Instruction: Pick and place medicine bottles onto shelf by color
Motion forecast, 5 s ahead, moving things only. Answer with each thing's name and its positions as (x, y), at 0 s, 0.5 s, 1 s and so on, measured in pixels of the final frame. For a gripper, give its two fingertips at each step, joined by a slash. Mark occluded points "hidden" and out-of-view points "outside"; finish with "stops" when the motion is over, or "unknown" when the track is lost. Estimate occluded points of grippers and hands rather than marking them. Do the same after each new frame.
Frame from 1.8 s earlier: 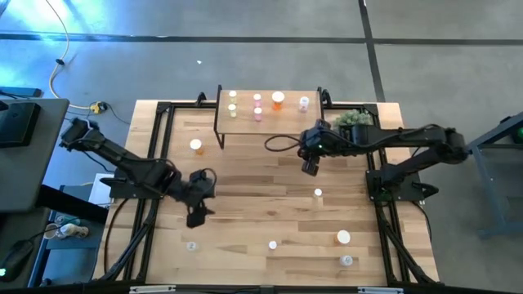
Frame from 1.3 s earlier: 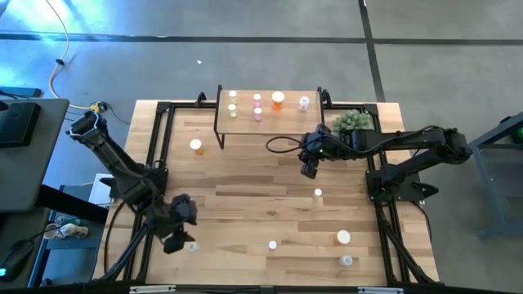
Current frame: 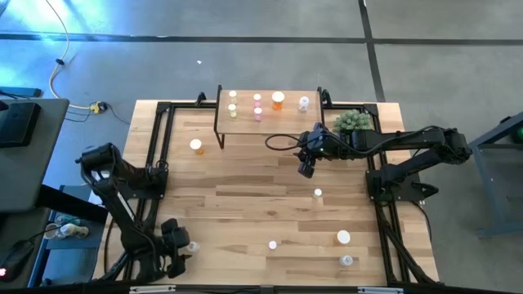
white medicine bottle: (192, 247) (192, 247) (192, 246) (193, 244) (205, 231) (220, 215) (240, 194) (247, 177) (248, 173) stops
robot's left gripper: (189, 242)/(191, 256) (193, 239)/(197, 253) (194, 240)/(197, 252) (196, 241)/(198, 249) (205, 232)/(207, 240) (223, 211)/(225, 219) (244, 190)/(245, 197) (249, 171)/(251, 179) (253, 172)/(254, 179) (258, 168)/(260, 176) (259, 166)/(260, 174)
robot's right gripper: (294, 154)/(297, 146) (293, 154)/(296, 147) (292, 154)/(295, 147) (292, 154)/(295, 147) (285, 160)/(287, 152) (286, 162)/(288, 154) (284, 163)/(286, 152) (268, 165)/(269, 152) (253, 176)/(252, 163) stops

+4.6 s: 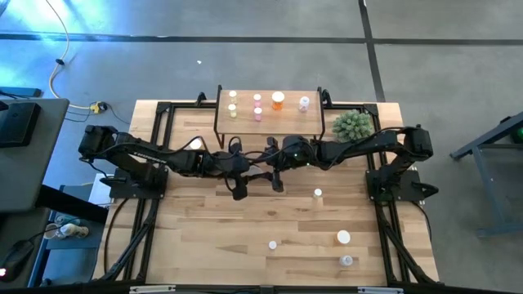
white medicine bottle: (248, 169) (248, 169) (248, 169) (252, 166) (260, 160) (268, 153) (287, 126) (302, 118) stops
robot's right gripper: (253, 176)/(252, 165) (253, 175)/(252, 168) (253, 174)/(252, 168) (253, 174)/(252, 168) (254, 170)/(254, 164) (266, 156)/(266, 149) (284, 129)/(286, 123) (299, 120)/(302, 114) stops

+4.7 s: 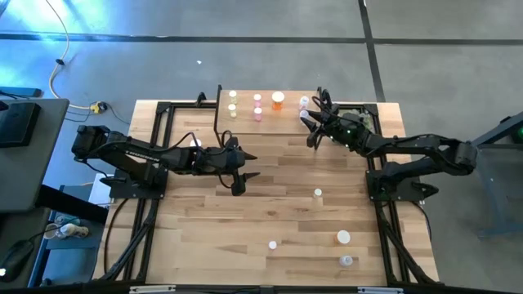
robot's left gripper: (257, 158)/(260, 172) (257, 158)/(260, 172) (257, 158)/(260, 172) (256, 159)/(258, 173) (254, 162)/(256, 176) (257, 193)/(255, 208) (260, 224)/(255, 239) (269, 233)/(263, 248) (275, 240)/(270, 254) (277, 238)/(271, 252) (278, 242)/(273, 256)
robot's right gripper: (301, 117)/(304, 113) (301, 117)/(305, 112) (302, 116)/(308, 110) (304, 114)/(310, 108) (308, 131)/(312, 123) (303, 159)/(305, 150) stops

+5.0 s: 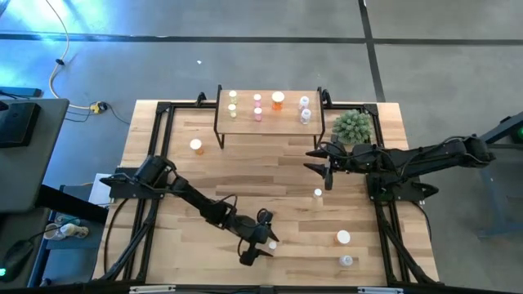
small pink bottle with white cap: (273, 245) (273, 245) (273, 244) (275, 234) (274, 204) (269, 160) (261, 135) (258, 123) stops
robot's left gripper: (278, 242)/(273, 256) (278, 241)/(274, 252) (277, 243)/(275, 250) (280, 240)/(277, 247) (279, 202)/(279, 209) (271, 152)/(275, 158) (262, 130)/(266, 134) (257, 117)/(262, 121) stops

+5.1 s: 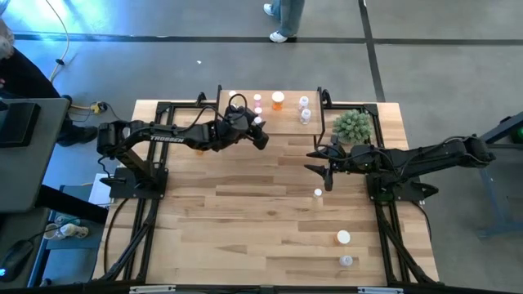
robot's left gripper: (257, 116)/(264, 121) (257, 115)/(265, 121) (259, 116)/(267, 123) (259, 115)/(267, 122) (260, 113)/(268, 120) (261, 107)/(268, 117) (260, 127)/(264, 137) (261, 150)/(264, 161) (263, 167)/(265, 177) stops
robot's right gripper: (304, 165)/(306, 155) (304, 165)/(306, 155) (304, 165)/(306, 155) (304, 165)/(306, 155) (304, 165)/(306, 156) (304, 165)/(306, 155) (306, 169)/(309, 154) (325, 184)/(329, 172) (334, 214)/(340, 201) (336, 232)/(343, 220) (335, 239)/(343, 227)

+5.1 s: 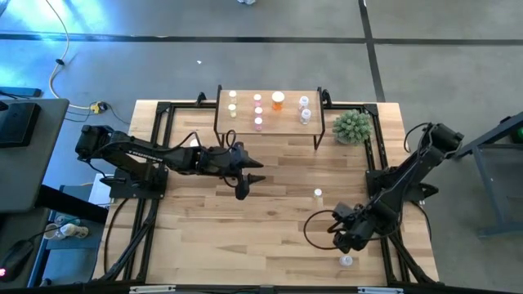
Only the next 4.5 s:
orange bottle with white cap: (342, 238) (342, 238) (342, 237) (341, 236) (330, 225) (307, 186) (300, 133) (294, 100) (282, 102) (277, 107)
robot's left gripper: (263, 166)/(265, 177) (263, 166)/(265, 177) (263, 166)/(265, 177) (262, 166)/(264, 176) (257, 174)/(259, 184) (249, 177)/(251, 187) (249, 166)/(251, 176) stops
robot's right gripper: (335, 240)/(343, 228) (338, 244)/(346, 232) (338, 243)/(346, 231) (339, 243)/(345, 235) (326, 231)/(331, 223) (305, 198)/(310, 189) (293, 139)/(299, 134) (289, 106)/(296, 100) (282, 118)/(289, 112) (277, 122)/(284, 115)

